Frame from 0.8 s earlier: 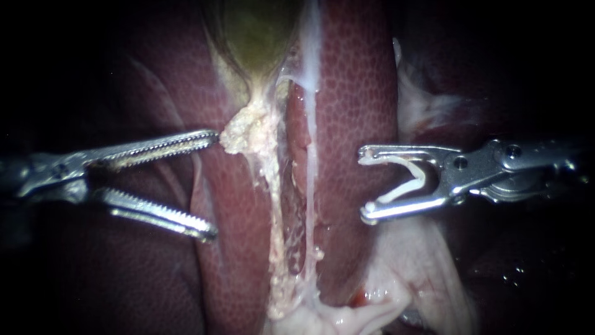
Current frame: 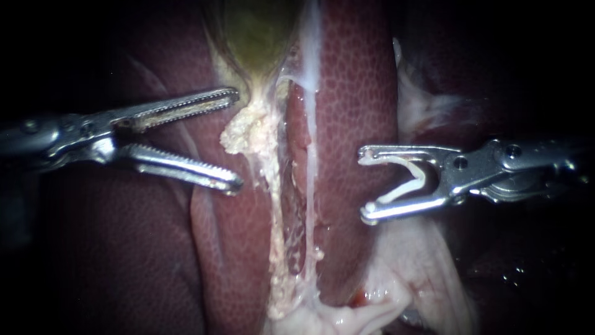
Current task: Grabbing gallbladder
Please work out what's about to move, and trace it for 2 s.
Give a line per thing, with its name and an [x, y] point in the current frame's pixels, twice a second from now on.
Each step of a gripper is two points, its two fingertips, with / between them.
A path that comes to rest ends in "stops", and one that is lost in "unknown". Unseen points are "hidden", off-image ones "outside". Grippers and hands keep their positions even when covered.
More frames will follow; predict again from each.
green gallbladder with pale neck: [256, 65] [257, 64] [257, 61] [252, 55] [247, 50]
left gripper: [236, 94]/[240, 184] [248, 117]/[250, 160] [251, 129]/[251, 136] [226, 110]/[226, 117] [209, 99]/[209, 106]

